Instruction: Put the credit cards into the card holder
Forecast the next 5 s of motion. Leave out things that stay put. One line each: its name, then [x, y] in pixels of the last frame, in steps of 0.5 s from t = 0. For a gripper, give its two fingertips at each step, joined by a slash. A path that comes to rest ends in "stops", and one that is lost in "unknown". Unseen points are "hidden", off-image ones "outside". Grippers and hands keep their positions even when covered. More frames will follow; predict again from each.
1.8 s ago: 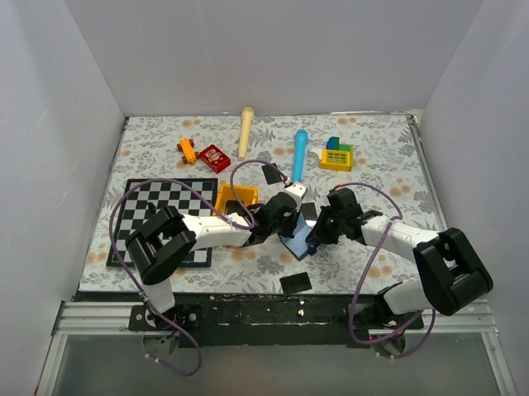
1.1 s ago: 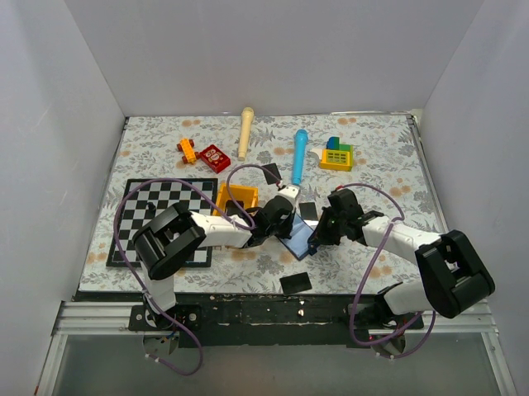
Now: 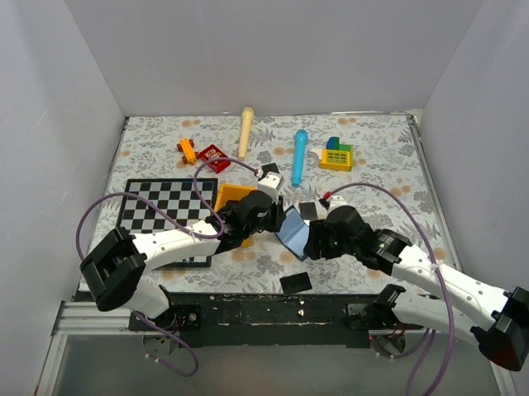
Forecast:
black credit card: [296, 283] [296, 283] [283, 266] [282, 269] [281, 271] hidden hidden [286, 267] [301, 250] [298, 241] [284, 242]
robot's left gripper: [281, 214]/[285, 215] [249, 203]/[254, 204] [235, 201]/[240, 201] [234, 202]/[239, 202] [234, 202]/[239, 202] [233, 202]/[238, 202] [231, 203]/[236, 203] [231, 204]/[236, 203] [237, 199]/[242, 199] [265, 194]/[274, 200] [274, 224]/[273, 238]
robot's right gripper: [304, 250]/[319, 247] [294, 282]/[311, 271] [272, 292]/[287, 276] [278, 296]/[293, 279] [280, 296]/[291, 282] [285, 291]/[285, 291] [287, 289]/[287, 289] [289, 278]/[289, 278] [312, 239]/[312, 239] [308, 235]/[308, 235] [300, 236]/[300, 236]

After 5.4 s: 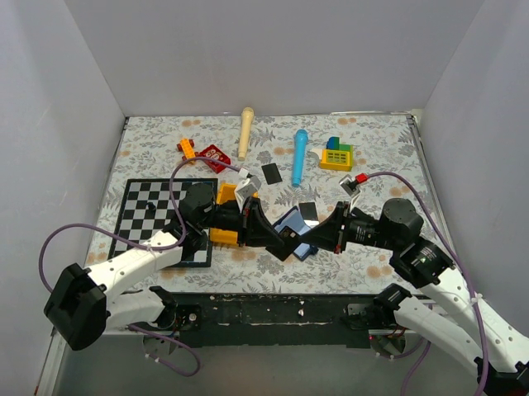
black credit card: [283, 243] [287, 226] [294, 223] [318, 205] [348, 192] [362, 188] [364, 190] [366, 192] [364, 193] [365, 198] [361, 208]
robot's left gripper: [284, 242]/[284, 243] [286, 226]/[286, 226] [293, 224]/[293, 224] [284, 215]/[288, 223] [194, 213]/[218, 201] [195, 210]/[223, 200] [239, 185]/[268, 189] [279, 196]/[298, 210] [286, 207]/[303, 221] [288, 209]/[304, 223] [282, 214]/[297, 228]
robot's right gripper: [299, 237]/[299, 237] [298, 235]/[303, 227] [296, 225]/[299, 222] [311, 213]/[311, 213] [353, 188]/[353, 188] [365, 189]/[365, 189] [363, 189]/[363, 189] [367, 194]/[367, 194] [367, 192]/[367, 192] [366, 195]/[366, 195] [364, 208]/[364, 208]

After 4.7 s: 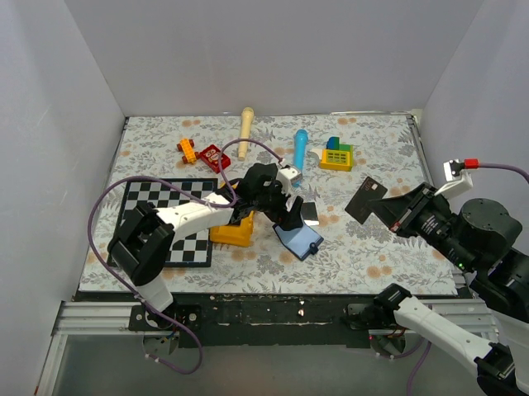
blue card holder: [298, 233] [298, 234] [298, 236] [292, 250] stops
black credit card: [365, 200] [358, 213] [351, 223] [326, 236] [308, 248] [296, 252] stops
robot's left gripper: [287, 210]/[303, 225] [283, 218]/[294, 227] [288, 226]/[290, 227] [280, 245]/[282, 245] [276, 248]/[277, 247] [276, 247]/[278, 246] [273, 248]/[279, 246] [270, 249]/[279, 247] [268, 248]/[275, 247] [265, 245]/[279, 243] [253, 234]/[268, 233]
robot's right gripper: [367, 200]/[367, 200] [360, 213]/[360, 213] [353, 224]/[353, 224] [326, 236]/[326, 236] [310, 248]/[310, 248] [298, 251]/[298, 251] stops

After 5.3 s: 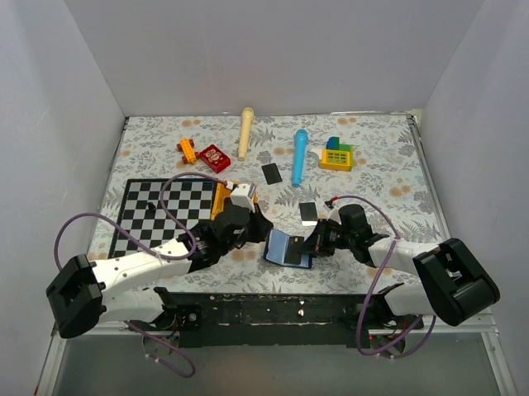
black credit card: [293, 250] [293, 250] [293, 250] [293, 250] [291, 250] [289, 250] [287, 250] [285, 250] [282, 250] stops
robot's left gripper: [272, 223]/[273, 224] [279, 240]/[280, 240] [269, 244]/[270, 244] [263, 248]/[264, 248] stops
robot's right gripper: [298, 249]/[298, 249] [298, 248]/[298, 248] [298, 248]/[298, 248] [297, 249]/[297, 249] [293, 249]/[293, 249] [291, 248]/[291, 248] [290, 248]/[290, 248] [289, 248]/[289, 248] [284, 248]/[284, 248] [282, 244]/[288, 247] [295, 246]/[295, 246]

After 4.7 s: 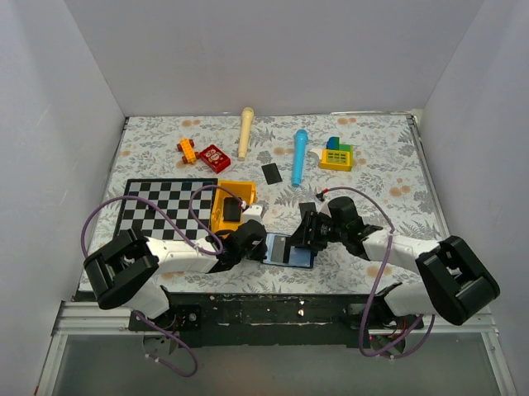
robot's left gripper: [266, 247]/[267, 248] [266, 247]/[267, 248] [266, 247]/[267, 248] [265, 247]/[266, 248] [262, 247]/[268, 248] [218, 218]/[246, 215] [148, 220]/[177, 208] [133, 208]/[160, 193] [145, 194]/[173, 185] [159, 186]/[187, 184] [161, 186]/[189, 185]
robot's right gripper: [287, 242]/[295, 244] [296, 249]/[296, 249] [291, 248]/[291, 248] [285, 248]/[285, 248] [288, 241]/[295, 242] [300, 235]/[310, 236] [304, 227]/[317, 228] [289, 193]/[304, 193] [307, 206]/[322, 206] [309, 201]/[312, 201] [304, 200]/[304, 200]

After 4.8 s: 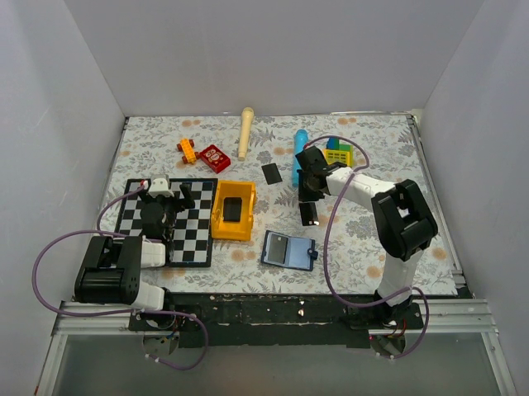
blue card holder: [288, 251] [288, 251] [287, 253] [286, 253] [286, 253] [286, 253] [286, 253] [283, 257] stops
black credit card: [309, 214] [311, 215] [315, 217] [316, 218] [317, 218] [316, 218] [312, 229] [305, 245] [301, 255] stops
robot's left gripper: [161, 186]/[189, 185] [161, 186]/[189, 185] [161, 186]/[189, 185] [161, 186]/[189, 185] [161, 186]/[189, 185] [161, 186]/[189, 185] [161, 186]/[189, 185] [161, 186]/[189, 185] [161, 186]/[189, 185] [161, 186]/[189, 185] [157, 171]/[186, 167]
robot's right gripper: [304, 199]/[304, 199] [307, 204]/[307, 204] [315, 233]/[315, 233] [321, 215]/[321, 215] [313, 207]/[319, 208] [308, 200]/[316, 200] [311, 214]/[319, 215] [303, 242]/[311, 243] [316, 258]/[325, 258] [296, 232]/[309, 230] [301, 247]/[312, 246]

